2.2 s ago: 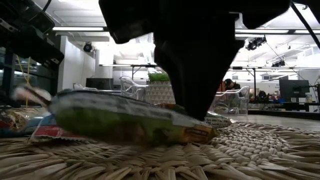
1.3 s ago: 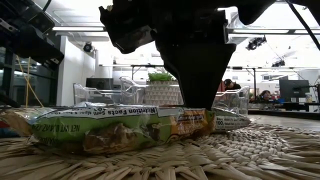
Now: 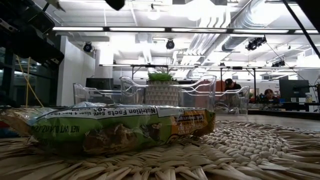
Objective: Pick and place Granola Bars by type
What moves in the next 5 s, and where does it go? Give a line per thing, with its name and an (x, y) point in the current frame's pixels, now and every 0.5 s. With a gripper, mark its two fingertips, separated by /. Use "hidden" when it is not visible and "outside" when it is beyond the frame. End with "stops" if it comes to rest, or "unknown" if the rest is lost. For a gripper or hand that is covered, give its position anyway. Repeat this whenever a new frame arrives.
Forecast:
green granola bar: (52, 1) (69, 5) (103, 35) (124, 56) (122, 68) (119, 80) hidden hidden hidden hidden hidden
robot's right gripper: outside outside (101, 34)/(103, 36) (123, 57)/(124, 58) (116, 74)/(117, 75) (122, 83)/(123, 83) (121, 83)/(122, 84) (111, 70)/(115, 72) (102, 18)/(106, 25) outside outside

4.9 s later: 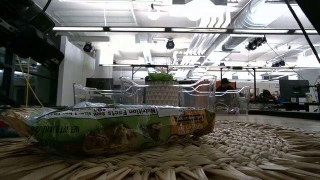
green and orange granola bar: (119, 129) (119, 129) (119, 129) (119, 129) (119, 129) (119, 129) (119, 129) (119, 129) (120, 130) (121, 130) (102, 127)
robot's right gripper: outside outside outside outside (146, 67)/(150, 85) (143, 73)/(151, 94) (160, 97)/(152, 108) (151, 136)/(148, 131) (162, 135)/(157, 135) (164, 135)/(161, 136) (155, 133)/(157, 135)

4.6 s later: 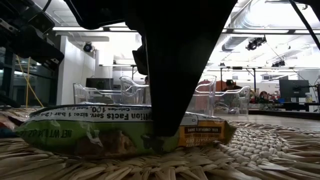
green and orange granola bar: (122, 130) (97, 127) (73, 135) (53, 144) (50, 146) (40, 152) (38, 153) (25, 156) hidden hidden hidden
green and silver granola bar: hidden hidden hidden (125, 111) (125, 111) hidden hidden (119, 111) (114, 111) (107, 111) (107, 111)
blue chocolate chip granola bar: (67, 122) hidden hidden (67, 122) (67, 122) hidden hidden (59, 122) (50, 122) (39, 122) (39, 122)
robot's right gripper: (165, 135)/(162, 136) (135, 129)/(141, 132) outside/(5, 73) (5, 70)/(44, 96) outside/(18, 136) outside outside outside outside outside outside

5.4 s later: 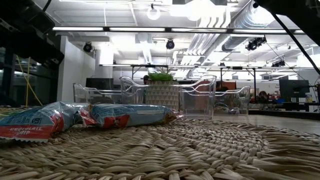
green and orange granola bar: hidden hidden hidden hidden hidden (105, 51) (112, 64) (117, 73) (112, 77) hidden hidden
robot's right gripper: outside outside outside outside (107, 17)/(108, 18) (102, 46)/(103, 48) (109, 68)/(111, 70) (115, 74)/(117, 75) (113, 71)/(116, 74) (109, 64)/(112, 68) (100, 37)/(101, 43)

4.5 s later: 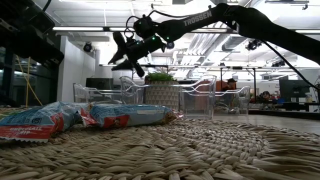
robot's right gripper: (109, 64)/(112, 68) (100, 37)/(101, 43) (94, 18)/(95, 25) outside outside outside outside outside (111, 15)/(121, 27) (136, 78)/(138, 83) (144, 88)/(139, 89)

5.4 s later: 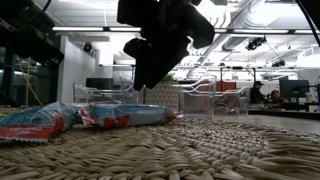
green and silver granola bar: (107, 111) (107, 111) (107, 111) (107, 111) (107, 111) (107, 111) (109, 111) (114, 94) hidden hidden hidden
blue chocolate chip granola bar: (39, 122) (39, 122) (39, 122) (39, 122) (39, 122) (39, 122) (39, 122) (33, 120) (29, 121) stops
robot's right gripper: (146, 88)/(136, 89) (140, 101)/(130, 100) (139, 111)/(128, 109) (139, 116)/(129, 115) (137, 122)/(130, 121) (135, 122)/(132, 122) (134, 121)/(132, 121) (123, 99)/(123, 99) outside outside outside

